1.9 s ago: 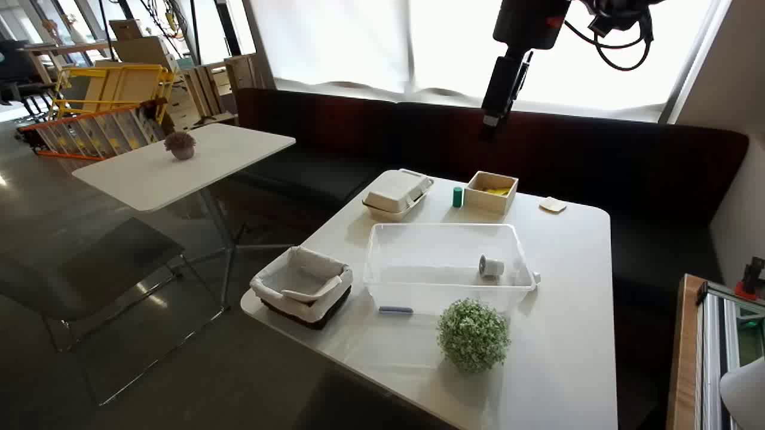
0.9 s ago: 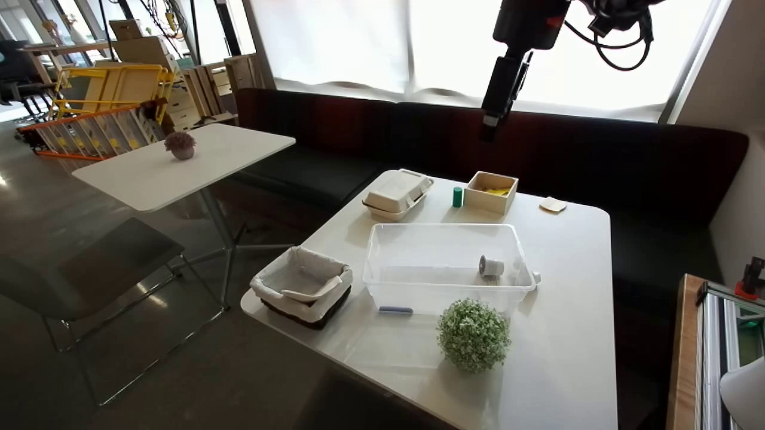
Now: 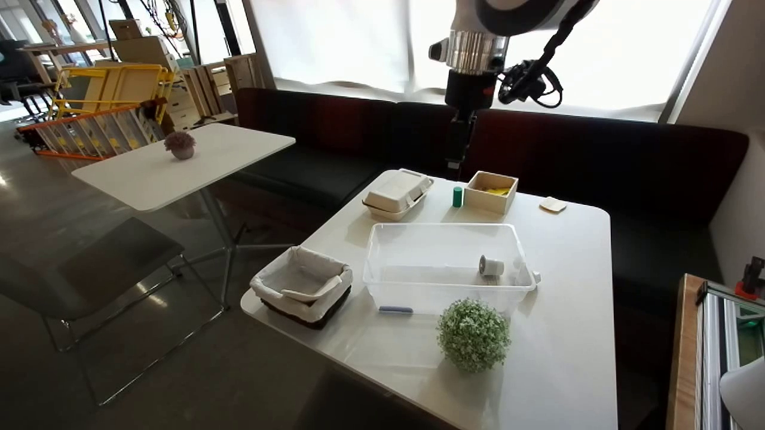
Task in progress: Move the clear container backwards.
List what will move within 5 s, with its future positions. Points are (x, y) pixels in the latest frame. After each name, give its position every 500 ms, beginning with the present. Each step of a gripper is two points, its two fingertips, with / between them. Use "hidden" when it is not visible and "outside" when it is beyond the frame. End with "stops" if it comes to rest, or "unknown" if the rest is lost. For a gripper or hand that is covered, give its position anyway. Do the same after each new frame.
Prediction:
clear plastic container: (445, 269) (445, 269) (445, 269) (445, 269) (445, 269) (445, 269) (446, 267) (446, 256) (442, 246) stops
small white cup: (491, 268) (491, 268) (491, 268) (491, 268) (491, 268) (491, 268) (492, 266) (490, 256) (488, 249) stops
purple marker: (396, 311) (396, 311) (396, 311) (396, 311) (396, 311) (396, 311) (398, 309) (400, 297) (396, 282) (392, 275) (392, 275)
gripper: (461, 159)/(454, 177) (433, 186)/(430, 206) (414, 196)/(414, 217) (412, 196)/(412, 217) (414, 201)/(415, 221) (410, 219)/(413, 235) (408, 232)/(409, 238) (407, 229)/(407, 230) (412, 213)/(412, 214) stops

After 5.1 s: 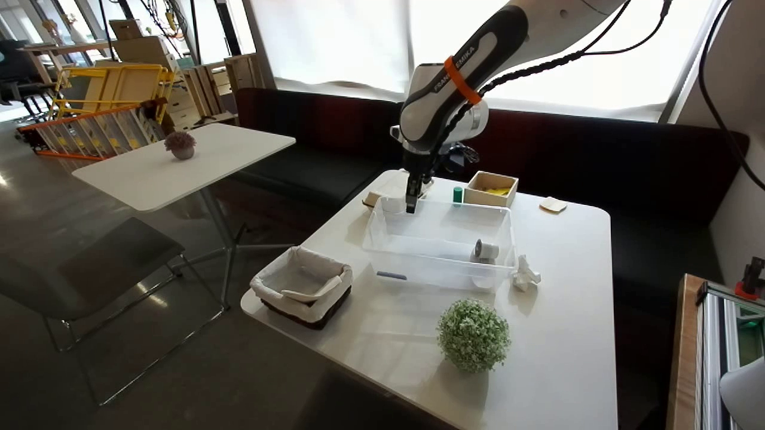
clear plastic container: (440, 242) (440, 241) (427, 243) (408, 244) (391, 241) (379, 237) (370, 234) (364, 232) stops
small white cup: (486, 250) (488, 251) (477, 253) (455, 257) (437, 255) (424, 250) (414, 247) (407, 243) stops
purple marker: (392, 275) (392, 272) (380, 272) (357, 268) (343, 263) (333, 257) (326, 255) stops
gripper: (411, 210)/(411, 212) (413, 209)/(413, 210) (406, 211)/(406, 212) (392, 211)/(391, 212) (384, 209)/(383, 210) (374, 205)/(372, 206) (364, 203)/(363, 204) (358, 201)/(357, 203) (362, 198)/(352, 210) (361, 183)/(346, 202) (358, 168)/(344, 187)

